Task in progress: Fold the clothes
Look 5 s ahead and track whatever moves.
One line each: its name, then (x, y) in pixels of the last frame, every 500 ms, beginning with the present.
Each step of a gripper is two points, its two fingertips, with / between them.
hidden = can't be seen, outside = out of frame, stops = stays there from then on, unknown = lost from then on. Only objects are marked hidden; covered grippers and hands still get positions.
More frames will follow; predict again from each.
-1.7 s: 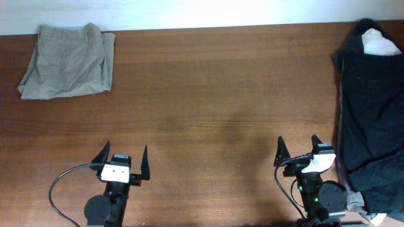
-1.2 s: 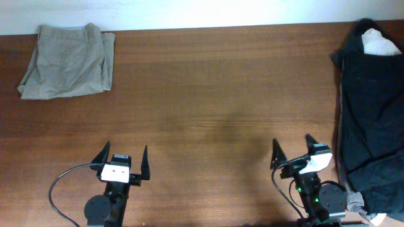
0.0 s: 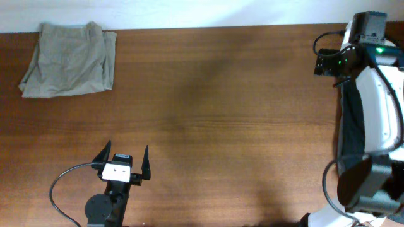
black shorts: (375, 121) (375, 121) (375, 121) (375, 121) (375, 121) (375, 121) (375, 121) (376, 119) (376, 119) (312, 111) (245, 109)
robot's right gripper: (320, 65)/(354, 69) (350, 58)/(385, 60) (335, 75)/(365, 76) (343, 76)/(364, 77) (343, 75)/(354, 74) (338, 78)/(356, 78) (349, 75)/(349, 75) (360, 67)/(361, 67) (360, 64)/(360, 64) (309, 35)/(309, 35) (153, 94)/(156, 92)

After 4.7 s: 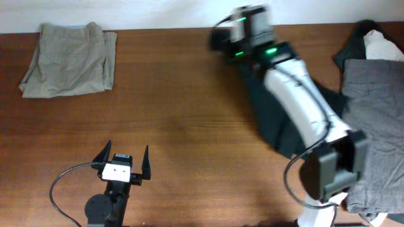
black shorts: (287, 108) (217, 109) (203, 109) (203, 109) (203, 109) (203, 109) (203, 109) (203, 109) (205, 109) (208, 110) (210, 110)
robot's right gripper: (231, 44)/(231, 44) (156, 92)/(169, 84) (231, 105)/(254, 99) (227, 118)/(239, 114) (244, 107)/(244, 107) (291, 98)/(300, 98) (228, 93)/(250, 87) (236, 98)/(244, 97) (279, 89)/(284, 89) (256, 96)/(264, 95) (275, 130)/(277, 130)

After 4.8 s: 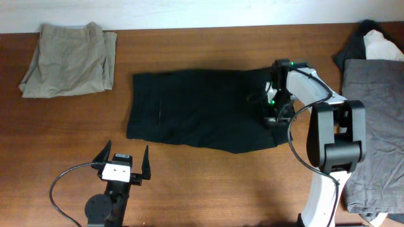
black shorts: (208, 110) (213, 111) (215, 111) (215, 111) (215, 112) (211, 116) (197, 113) (207, 113) (216, 113) (225, 114) (231, 116)
robot's left gripper: (111, 142)/(146, 147) (112, 133)/(151, 144) (127, 78)/(159, 89) (125, 98)/(149, 92) (137, 113)/(157, 105) (150, 119)/(150, 119) (141, 91)/(141, 91) (201, 95)/(201, 95) (191, 90)/(191, 90) (212, 87)/(212, 87) (231, 93)/(232, 93)
robot's right gripper: (268, 128)/(270, 128) (271, 116)/(298, 119) (257, 112)/(285, 115) (275, 109)/(309, 108) (275, 109)/(308, 109) (266, 104)/(297, 106) (236, 111)/(251, 112) (237, 113)/(237, 113) (272, 100)/(272, 100) (266, 117)/(266, 117) (265, 117)/(265, 117)

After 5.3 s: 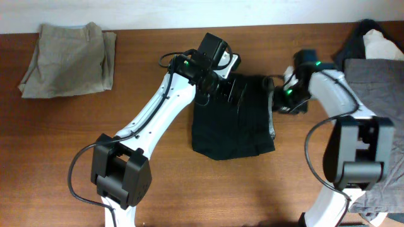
black shorts: (234, 117) (234, 117) (235, 117) (236, 118) (236, 118) (236, 118) (236, 118) (237, 118) (238, 118) (239, 118) (191, 97)
robot's left gripper: (220, 90)/(246, 97) (210, 109)/(210, 109) (197, 134)/(197, 134) (215, 78)/(216, 78) (199, 88)/(202, 88) (197, 98)/(197, 98) (208, 125)/(208, 125) (185, 128)/(186, 128) (181, 96)/(204, 97) (204, 108)/(224, 108) (180, 91)/(180, 91)
robot's right gripper: (273, 110)/(278, 111) (260, 120)/(260, 120) (266, 143)/(267, 143) (261, 77)/(263, 77) (254, 93)/(257, 93) (279, 97)/(280, 97) (263, 136)/(264, 136) (264, 146)/(264, 146) (265, 111)/(295, 112) (269, 120)/(301, 120) (270, 121)/(302, 122)

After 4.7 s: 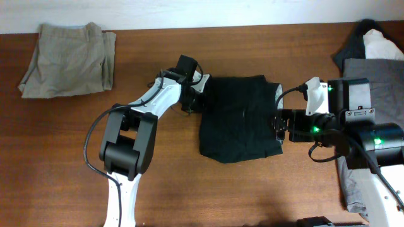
black shorts: (240, 119) (158, 82) (110, 53) (90, 49) (80, 57) stops
robot's left gripper: (213, 111)/(214, 110) (138, 68)/(138, 68) (89, 33)/(89, 33) (65, 29)/(65, 29) (23, 28)/(56, 30) (54, 59)/(54, 59) (53, 87)/(56, 86) (23, 67)/(51, 53) (52, 62)/(88, 55) (84, 109)/(126, 118) (107, 127)/(139, 130)
robot's right gripper: (269, 121)/(301, 121) (270, 121)/(302, 122) (264, 122)/(294, 125) (264, 130)/(295, 132) (266, 137)/(296, 140) (266, 138)/(297, 141) (266, 138)/(297, 141) (270, 121)/(303, 123) (294, 162)/(331, 162) (299, 146)/(335, 147) (309, 142)/(347, 147)

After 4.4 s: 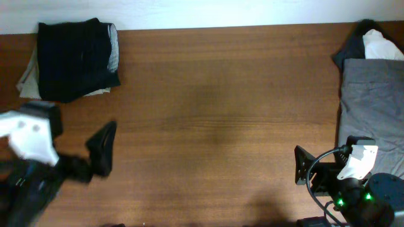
robot's left gripper: (64, 108)/(114, 119) (107, 127)/(139, 131) (107, 127)/(139, 130) (107, 127)/(138, 130) (107, 127)/(138, 130) (107, 127)/(138, 130) (108, 129)/(139, 132) (125, 127)/(159, 137) (106, 137)/(142, 141) (105, 144)/(139, 145) (105, 144)/(139, 145)
robot's right gripper: (297, 147)/(333, 148) (309, 142)/(347, 148) (310, 146)/(348, 151) (305, 131)/(338, 134) (292, 131)/(324, 131) (286, 138)/(319, 137) stops

